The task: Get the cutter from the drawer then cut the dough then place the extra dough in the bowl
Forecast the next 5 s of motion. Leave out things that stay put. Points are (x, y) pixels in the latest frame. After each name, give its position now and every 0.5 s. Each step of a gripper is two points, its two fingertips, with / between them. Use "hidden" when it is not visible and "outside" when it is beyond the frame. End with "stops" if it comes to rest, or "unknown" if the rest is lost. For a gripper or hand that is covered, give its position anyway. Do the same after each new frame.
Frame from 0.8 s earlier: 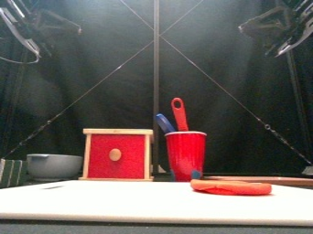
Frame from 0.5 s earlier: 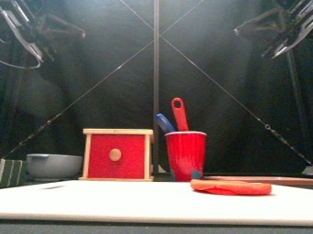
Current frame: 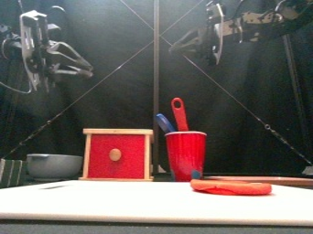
robot's left gripper: (87, 80)/(87, 63) (82, 125)/(98, 102) (91, 145)/(113, 125) (99, 155)/(121, 137) (100, 157)/(118, 143) (97, 159)/(116, 145) (95, 161)/(120, 141) (99, 159)/(120, 144) (102, 158)/(119, 145) (99, 158)/(117, 144) (94, 158)/(114, 143)
robot's right gripper: (173, 50)/(173, 51) (138, 83)/(138, 83) (125, 122)/(126, 122) (126, 126)/(126, 126) stops

